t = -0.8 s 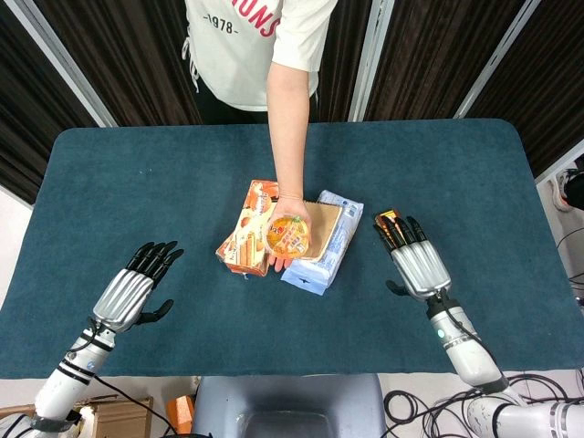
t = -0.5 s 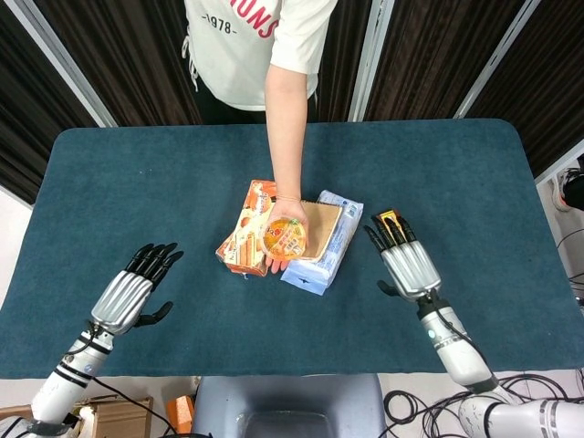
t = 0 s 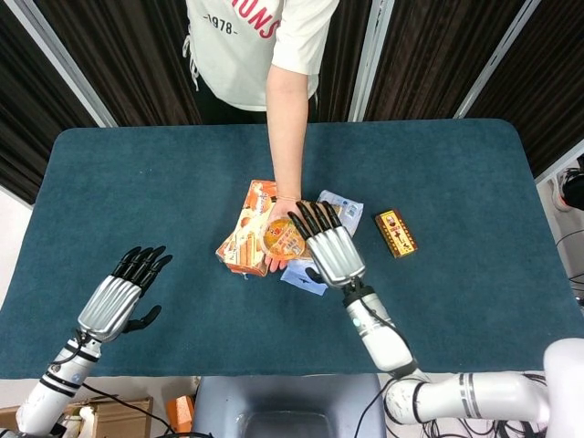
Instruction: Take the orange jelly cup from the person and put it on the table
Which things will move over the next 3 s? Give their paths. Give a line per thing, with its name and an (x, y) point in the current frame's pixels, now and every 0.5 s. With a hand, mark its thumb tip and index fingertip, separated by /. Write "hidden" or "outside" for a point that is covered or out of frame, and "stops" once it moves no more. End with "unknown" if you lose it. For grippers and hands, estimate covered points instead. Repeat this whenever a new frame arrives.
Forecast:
orange jelly cup: (284, 237) (284, 237) (284, 237) (361, 253) (424, 287) (417, 297) (417, 297)
left robot hand: (160, 307)/(172, 256) (151, 306)/(161, 255) (148, 306)/(157, 254) (132, 322)/(143, 271) (129, 350)/(141, 302) (122, 351)/(131, 302) (103, 365)/(109, 314)
right robot hand: (307, 269)/(288, 213) (287, 260)/(272, 199) (287, 261)/(273, 210) (367, 277)/(351, 222) (426, 308)/(415, 262) (421, 322)/(409, 273) (489, 349)/(499, 291)
human hand: (307, 242)/(282, 268) (307, 242)/(281, 267) (308, 243)/(279, 267) (316, 245)/(278, 267) (319, 243)/(282, 267) stops

